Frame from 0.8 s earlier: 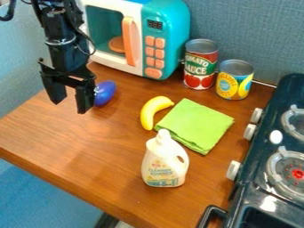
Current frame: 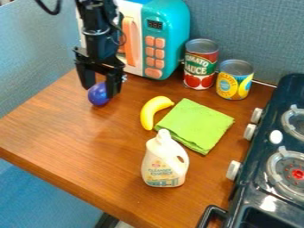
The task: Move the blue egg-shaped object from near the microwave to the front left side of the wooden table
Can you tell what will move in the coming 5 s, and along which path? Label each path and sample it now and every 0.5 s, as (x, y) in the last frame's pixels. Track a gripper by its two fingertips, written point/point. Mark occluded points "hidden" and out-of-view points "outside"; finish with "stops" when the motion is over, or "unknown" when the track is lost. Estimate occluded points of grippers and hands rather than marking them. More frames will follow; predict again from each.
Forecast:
blue egg-shaped object: (102, 93) (102, 93) (102, 93) (102, 93) (101, 93) (98, 94) (91, 95) (70, 84) (50, 105) (49, 126) (53, 129)
black robot gripper: (88, 87)/(112, 96) (91, 86)/(115, 96) (87, 82)/(110, 92) (83, 80)/(106, 89) (84, 88)/(107, 96) (85, 100)/(106, 105) (80, 103)/(100, 108) (60, 92)/(83, 99) (38, 113)/(62, 120) (37, 134)/(60, 142) (42, 138)/(63, 144)

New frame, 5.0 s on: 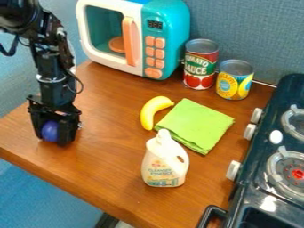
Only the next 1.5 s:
blue egg-shaped object: (53, 129) (57, 128) (60, 127) (63, 126)
black robot gripper: (42, 138)/(63, 144) (53, 117)/(76, 125) (65, 96)/(88, 106) (74, 79)/(98, 90)

